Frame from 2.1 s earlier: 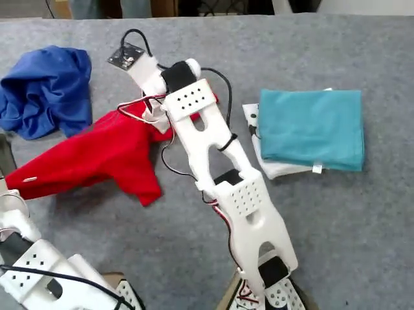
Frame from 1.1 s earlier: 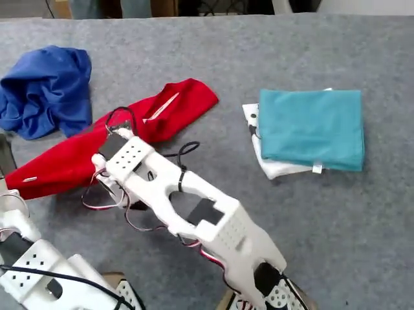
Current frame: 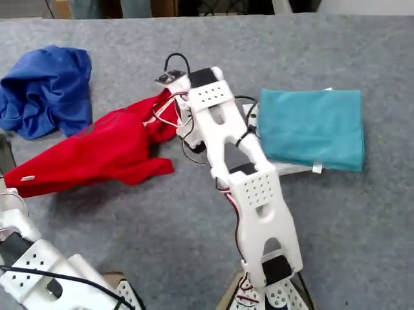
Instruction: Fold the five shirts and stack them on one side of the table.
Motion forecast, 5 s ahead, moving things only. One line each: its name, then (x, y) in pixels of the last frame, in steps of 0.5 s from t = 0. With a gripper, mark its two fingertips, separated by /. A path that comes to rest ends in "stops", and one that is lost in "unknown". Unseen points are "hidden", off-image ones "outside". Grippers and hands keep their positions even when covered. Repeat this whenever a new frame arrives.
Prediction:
red shirt: (114, 142) (114, 142) (114, 142) (114, 142) (114, 142) (111, 140) (106, 137) (112, 139) (139, 154) (157, 174) (159, 182)
left gripper: (5, 185)/(9, 188) (5, 185)/(9, 188) (5, 185)/(9, 188) (5, 185)/(9, 188) (5, 185)/(9, 188) outside outside (6, 113)/(12, 115) (23, 149)/(28, 151) (45, 185)/(50, 185) (53, 192)/(58, 192)
right gripper: (191, 146)/(201, 149) (160, 158)/(172, 167) (146, 161)/(159, 170) (148, 166)/(158, 171) (153, 172)/(159, 174) (164, 149)/(169, 150) (176, 114)/(180, 112) (194, 105)/(198, 102) (196, 142)/(202, 139) (200, 189)/(205, 185) (203, 203)/(213, 194)

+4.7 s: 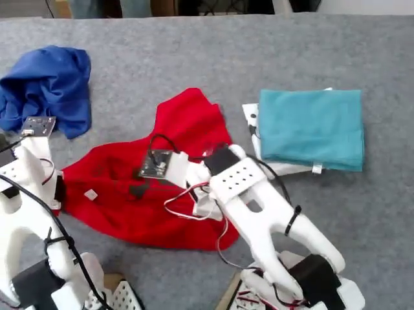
right gripper: (204, 205)/(210, 201) (202, 201)/(215, 189) (198, 199)/(215, 183) (197, 201)/(214, 185) (199, 196)/(217, 181) (195, 204)/(213, 188) (196, 203)/(214, 188) (201, 196)/(219, 182) (201, 197)/(218, 183) (204, 198)/(216, 188) (206, 198)/(214, 192)

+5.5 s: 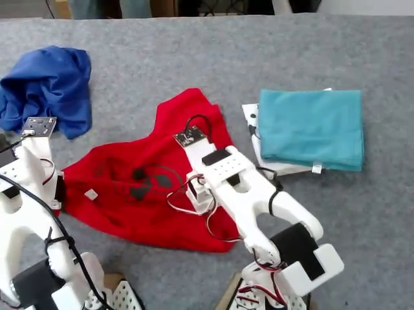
red shirt: (159, 182) (165, 174) (150, 147) (103, 137) (117, 146) (123, 147) (124, 147) (127, 148) (128, 151) (131, 154) (131, 155)
left gripper: (53, 192)/(58, 192) (50, 187)/(55, 187) (23, 134)/(28, 134) outside (13, 163)/(19, 162) (31, 196)/(36, 194) (34, 198)/(39, 197) (46, 208)/(51, 207) (44, 213)/(49, 212) stops
right gripper: (208, 199)/(213, 196) (221, 171)/(226, 169) (247, 128)/(252, 124) (276, 72)/(282, 63) (186, 143)/(204, 131) (160, 180)/(179, 166) (172, 182)/(188, 167) (177, 183)/(191, 169) (168, 187)/(179, 180) (173, 191)/(181, 186) (144, 177)/(154, 169)

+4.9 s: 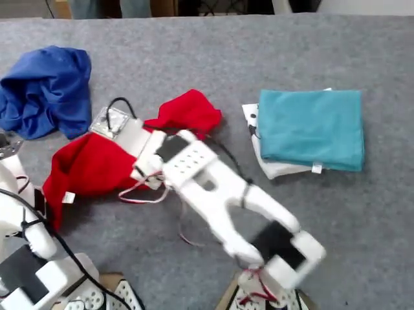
red shirt: (131, 154) (135, 161) (146, 174) (148, 177) (148, 177) (148, 177) (148, 176) (148, 175) (148, 172) (141, 156) (159, 150)
left gripper: (44, 214)/(49, 212) (44, 214)/(49, 212) (43, 213)/(48, 212) (46, 211)/(51, 210) (49, 213)/(54, 211) (52, 214)/(57, 213) (52, 214)/(58, 213) (53, 214)/(59, 213) (53, 214)/(58, 213) (40, 194)/(46, 192) (48, 180)/(53, 179)
right gripper: (142, 173)/(153, 164) (153, 192)/(158, 189) (197, 234)/(201, 229) (198, 221)/(207, 198) (172, 212)/(185, 204) (146, 203)/(163, 211) (153, 197)/(167, 207) (161, 198)/(167, 203) (162, 191)/(167, 194) (190, 144)/(195, 141) (224, 114)/(231, 111)

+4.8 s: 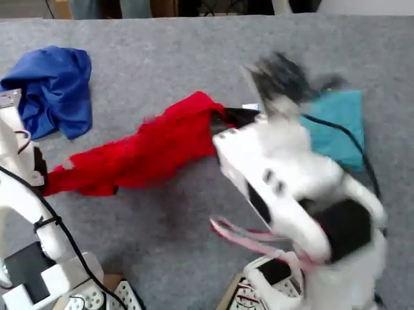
red shirt: (150, 150) (171, 151) (142, 116) (210, 191) (168, 150) (160, 134) (171, 158) (169, 176) (167, 179) stops
left gripper: (38, 183)/(43, 181) (63, 176)/(69, 174) (3, 84)/(6, 87) (1, 187)/(8, 187) (21, 112)/(26, 112) (38, 74)/(43, 74) (68, 136)/(74, 135) (66, 197)/(71, 196) (65, 209)/(70, 208) (66, 211)/(71, 210) (63, 214)/(68, 213)
right gripper: (214, 115)/(221, 111) (238, 114)/(246, 110) (278, 63)/(292, 54) (346, 61)/(364, 45) (227, 24)/(237, 17) (205, 5)/(212, 2) (210, 68)/(217, 64) (228, 170)/(235, 166) (235, 197)/(242, 193) (239, 204)/(245, 199) (239, 207)/(246, 203)

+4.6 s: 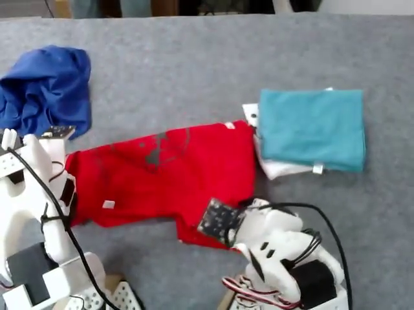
red shirt: (166, 181) (165, 181) (164, 182) (162, 183) (161, 184) (160, 184) (160, 184) (159, 184) stops
left gripper: (67, 212)/(72, 211) (62, 215)/(67, 213) (59, 219)/(65, 217) (57, 228)/(71, 224) (16, 203)/(30, 195) (54, 164)/(72, 158) (61, 157)/(80, 152) (56, 158)/(72, 153) (31, 154)/(47, 148) (26, 143)/(43, 135) (43, 150)/(60, 143)
right gripper: (239, 205)/(246, 201) (239, 208)/(246, 203) (240, 211)/(246, 202) (242, 215)/(247, 189) (244, 214)/(250, 177) (234, 172)/(253, 152) (224, 154)/(246, 141) (215, 145)/(237, 134) (213, 143)/(235, 133) (213, 132)/(235, 122) (229, 135)/(251, 126)

